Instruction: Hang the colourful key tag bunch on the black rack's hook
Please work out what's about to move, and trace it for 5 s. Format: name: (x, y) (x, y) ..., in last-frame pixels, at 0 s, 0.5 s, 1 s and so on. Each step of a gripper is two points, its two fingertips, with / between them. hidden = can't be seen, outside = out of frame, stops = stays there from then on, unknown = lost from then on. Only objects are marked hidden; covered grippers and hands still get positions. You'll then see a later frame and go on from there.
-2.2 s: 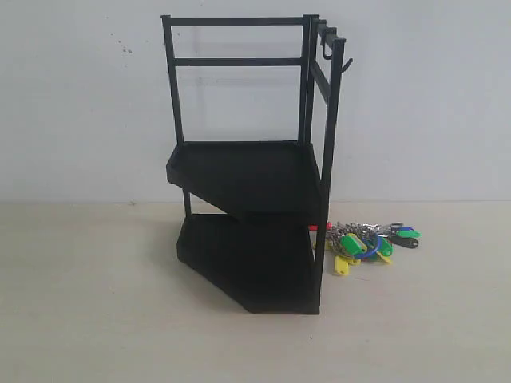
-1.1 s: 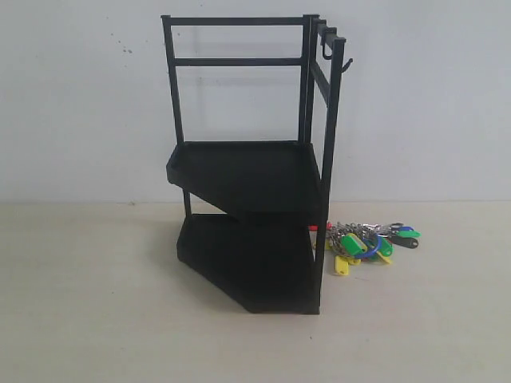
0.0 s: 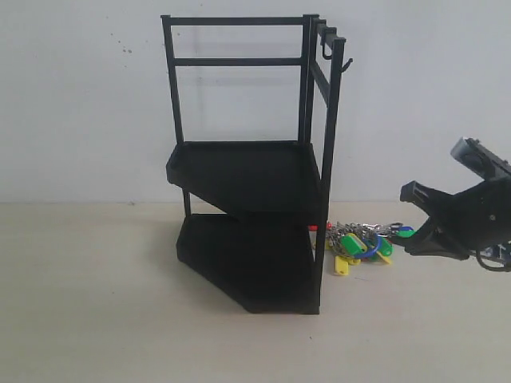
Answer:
colourful key tag bunch: (363, 245) (363, 245) (363, 245) (363, 245) (361, 245) (360, 244) (352, 243) (361, 236) (418, 224) (468, 280) (494, 293)
black robot gripper: (402, 193)/(406, 249) (389, 212)/(396, 257) (375, 232)/(387, 266) (365, 242)/(379, 268) (361, 239)/(372, 261) (358, 236)/(365, 255) (351, 236)/(357, 251) (370, 219)/(372, 232) (436, 149)/(445, 180) (472, 194)/(489, 225) (481, 215)/(502, 235)

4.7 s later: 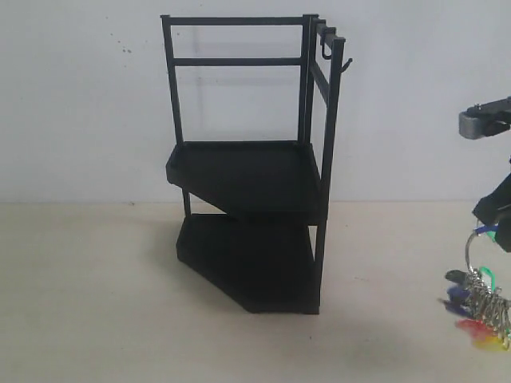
colourful key tag bunch: (483, 295) (501, 291) (490, 277) (483, 267) (478, 259) (472, 251) (456, 218) (437, 178) (390, 146) (347, 128) (342, 131)
black robot gripper: (474, 212)/(497, 241) (486, 216)/(506, 231) (470, 211)/(494, 229) (464, 206)/(489, 226) (460, 200)/(486, 224) (456, 195)/(483, 222) (438, 154)/(465, 181) (418, 105)/(443, 129) (374, 72)/(403, 89) (339, 54)/(371, 67) (334, 53)/(365, 73)

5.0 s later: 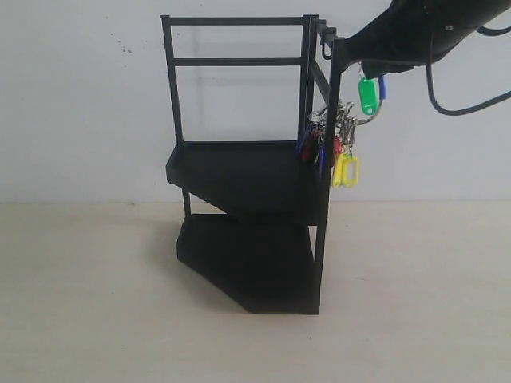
colourful key tag bunch: (342, 131) (339, 131) (338, 132) (339, 138) (337, 141) stops
black robot gripper: (334, 53)/(365, 73) (332, 51)/(362, 73) (328, 47)/(355, 73) (325, 43)/(347, 73) (357, 23)/(374, 50) (389, 78)/(420, 104) (396, 197)/(432, 229) (415, 269)/(451, 308) (449, 303)/(491, 351) outside outside

